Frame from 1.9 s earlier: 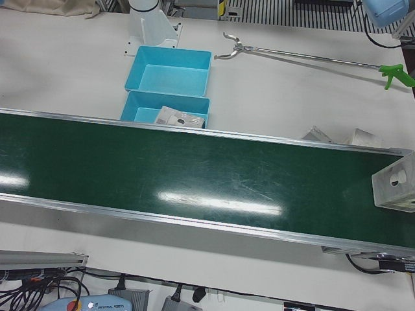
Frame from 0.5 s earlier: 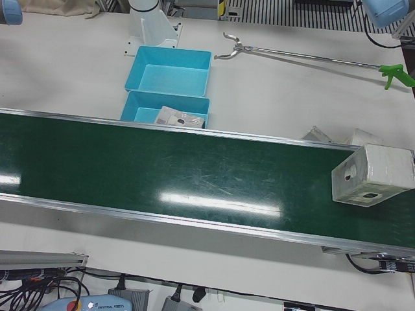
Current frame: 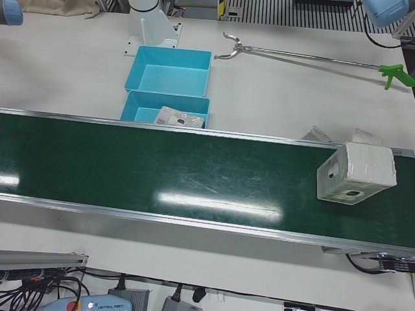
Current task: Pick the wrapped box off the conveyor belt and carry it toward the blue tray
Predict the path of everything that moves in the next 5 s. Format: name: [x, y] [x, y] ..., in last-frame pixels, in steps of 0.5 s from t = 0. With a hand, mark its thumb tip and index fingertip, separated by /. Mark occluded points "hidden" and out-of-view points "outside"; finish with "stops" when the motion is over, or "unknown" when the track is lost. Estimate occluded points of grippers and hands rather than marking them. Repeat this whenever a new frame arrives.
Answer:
plastic-wrapped white box: [355, 174] [338, 172] [322, 169] [306, 168] [289, 166] [273, 164] [255, 162] [238, 160] [221, 158] [205, 157] [188, 155]

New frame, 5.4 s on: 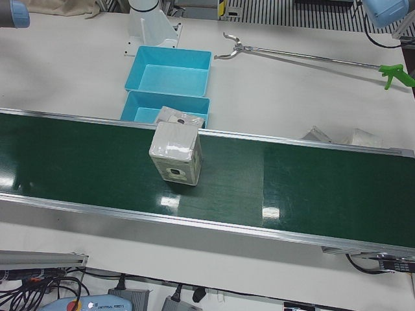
plastic-wrapped white box: [176, 154] [160, 152] [145, 150] [130, 148] [115, 146] [100, 144] [85, 143] [71, 141] [57, 139] [45, 139] [34, 139]

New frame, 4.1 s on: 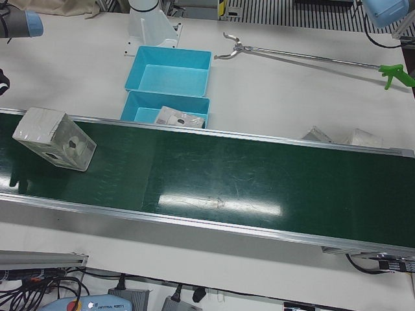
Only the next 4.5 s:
plastic-wrapped white box: [55, 139] [44, 139] [33, 139] [24, 137] [29, 126] [58, 85] [86, 64] [111, 91] [136, 100] [148, 102]
five-fingered robot hand: outside outside outside [19, 120]/[22, 157] [23, 108]/[16, 141] [58, 69]/[53, 104] [88, 44]/[83, 82] [103, 54]/[94, 96] [89, 51]/[77, 90] [76, 47]/[62, 82]

